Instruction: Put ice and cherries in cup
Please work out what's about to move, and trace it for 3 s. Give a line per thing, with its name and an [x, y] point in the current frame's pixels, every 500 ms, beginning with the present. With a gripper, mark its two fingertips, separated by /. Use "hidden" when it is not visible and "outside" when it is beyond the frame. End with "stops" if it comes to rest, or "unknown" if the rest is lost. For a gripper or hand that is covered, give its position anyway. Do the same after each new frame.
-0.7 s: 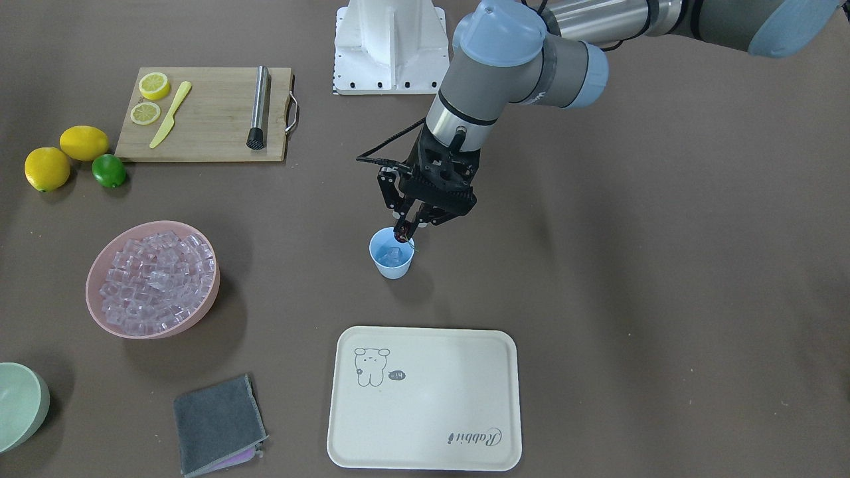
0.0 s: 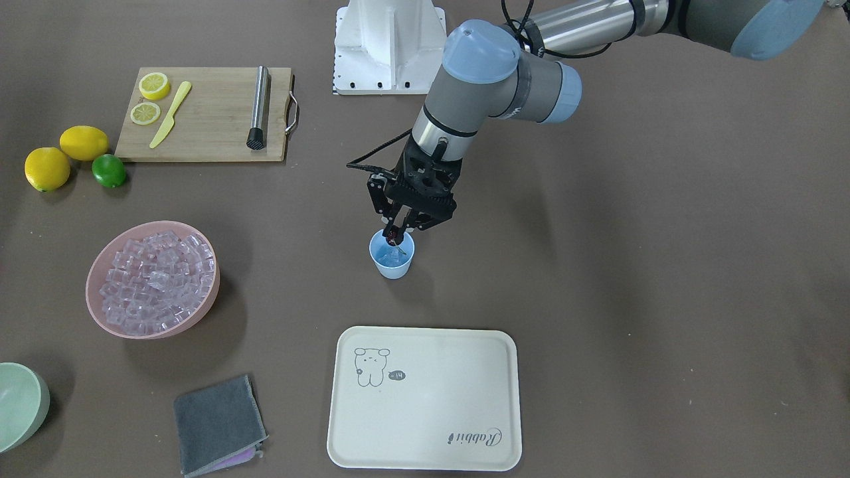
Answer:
robot's left gripper: [395, 238]/[386, 234] [402, 239]/[380, 230] [446, 252]/[396, 234] [657, 288]/[605, 278] outside/[811, 251] outside outside

